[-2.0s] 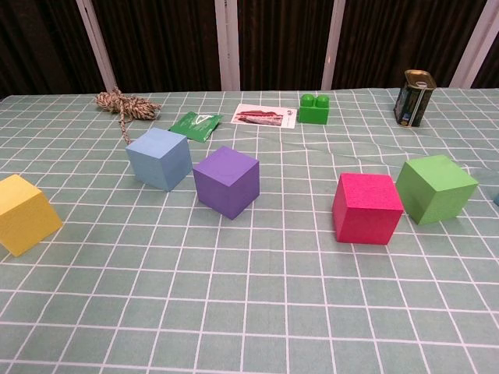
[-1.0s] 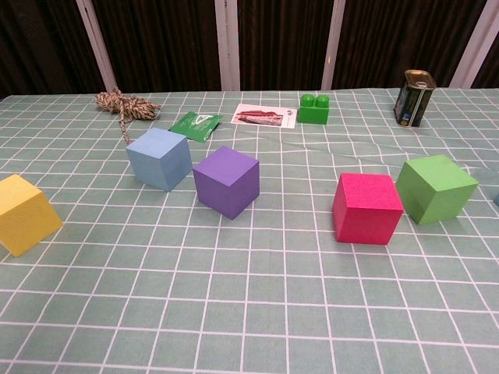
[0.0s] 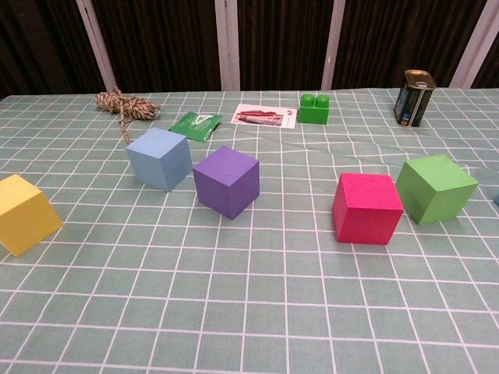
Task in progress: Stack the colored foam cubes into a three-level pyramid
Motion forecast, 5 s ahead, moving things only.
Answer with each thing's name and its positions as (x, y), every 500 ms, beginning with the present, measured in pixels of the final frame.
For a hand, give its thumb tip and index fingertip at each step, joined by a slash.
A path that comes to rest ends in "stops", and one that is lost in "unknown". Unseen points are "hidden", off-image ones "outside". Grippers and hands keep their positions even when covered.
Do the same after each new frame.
purple foam cube: (227, 182) (227, 182) (227, 182) (227, 182) (228, 181) (231, 178) (232, 185) (248, 196) (264, 195) (284, 199) (292, 202)
five-fingered robot hand: outside (62, 140)/(126, 60) (141, 167)/(205, 104) (184, 190)/(245, 133) (214, 195)/(265, 142) (224, 190)/(263, 133) (232, 196)/(257, 137) (249, 208)/(272, 148) (266, 206)/(288, 146) (286, 211)/(306, 151) (295, 215)/(312, 154)

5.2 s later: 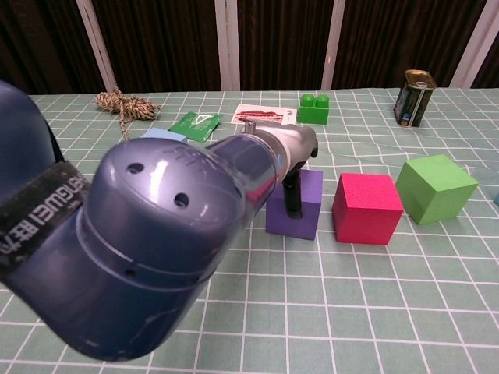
purple foam cube: (295, 203) (300, 205) (305, 204) (308, 203) (309, 205) (311, 206) stops
five-fingered robot hand: (298, 217)/(314, 155) (303, 220)/(319, 158) (308, 220)/(322, 158) (311, 220)/(323, 157) (312, 222)/(324, 159) (314, 223)/(326, 160) (319, 232)/(331, 162) (317, 232)/(330, 157) (304, 228)/(318, 151) (318, 220)/(326, 145) (325, 222)/(331, 148)

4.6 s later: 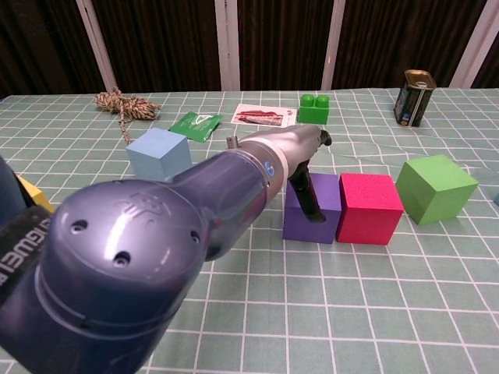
purple foam cube: (313, 208) (313, 208) (312, 207) (312, 206) (310, 205) (304, 204) (301, 203) (301, 203) (301, 203) (307, 205) (312, 205)
five-fingered robot hand: (322, 219)/(328, 143) (325, 222)/(332, 150) (328, 224)/(335, 153) (330, 225)/(336, 154) (324, 219)/(329, 149) (279, 205)/(291, 134) (250, 193)/(266, 123) (253, 185)/(267, 120) (265, 196)/(278, 132) (277, 203)/(288, 138) (282, 206)/(292, 142)

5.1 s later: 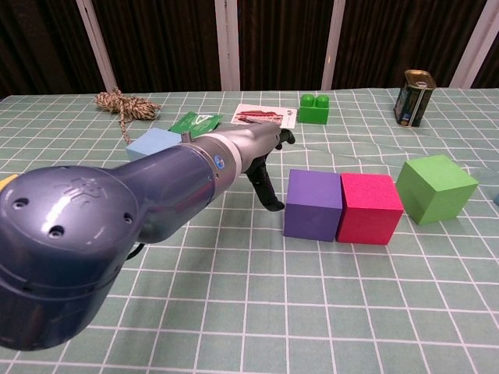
light blue foam cube: (160, 159) (160, 159) (160, 159) (160, 159) (160, 159) (160, 159) (160, 159) (161, 158) (170, 158) (198, 171) (225, 183)
five-fingered robot hand: (282, 206)/(292, 143) (286, 208)/(295, 143) (284, 208)/(292, 144) (242, 177)/(257, 104) (161, 150)/(198, 87) (130, 161)/(176, 105) (137, 170)/(181, 117) (145, 168)/(183, 122) (157, 163)/(188, 120) (188, 177)/(215, 129) (217, 190)/(240, 138)

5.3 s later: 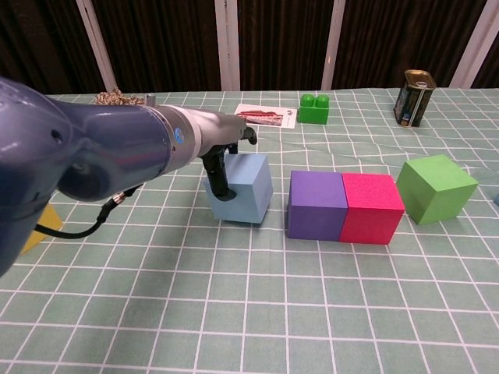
light blue foam cube: (239, 188) (242, 192) (243, 195) (245, 197) (250, 198) (253, 201) (253, 203) (253, 203) (253, 203) (257, 205) (265, 206)
five-fingered robot hand: (234, 196)/(254, 143) (238, 199)/(255, 146) (239, 203)/(255, 150) (243, 205)/(258, 151) (248, 206)/(262, 151) (251, 215)/(266, 154) (247, 220)/(266, 151) (226, 205)/(251, 143) (199, 203)/(233, 153) (194, 228)/(231, 180) (199, 237)/(236, 189)

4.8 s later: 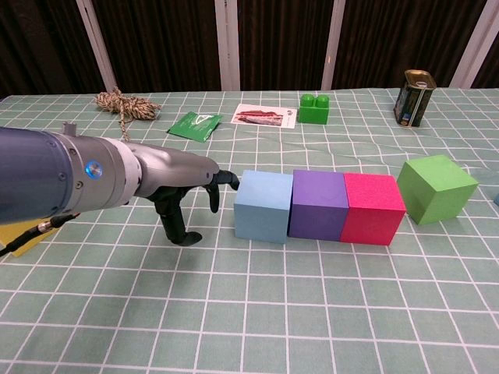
five-fingered robot hand: (200, 237)/(236, 188) (201, 230)/(240, 181) (204, 216)/(244, 157) (196, 210)/(242, 127) (211, 208)/(244, 130) (252, 222)/(277, 149) (259, 216)/(280, 150) (262, 212)/(281, 149) (261, 211)/(280, 149) (261, 214)/(279, 150) (261, 221)/(280, 153)

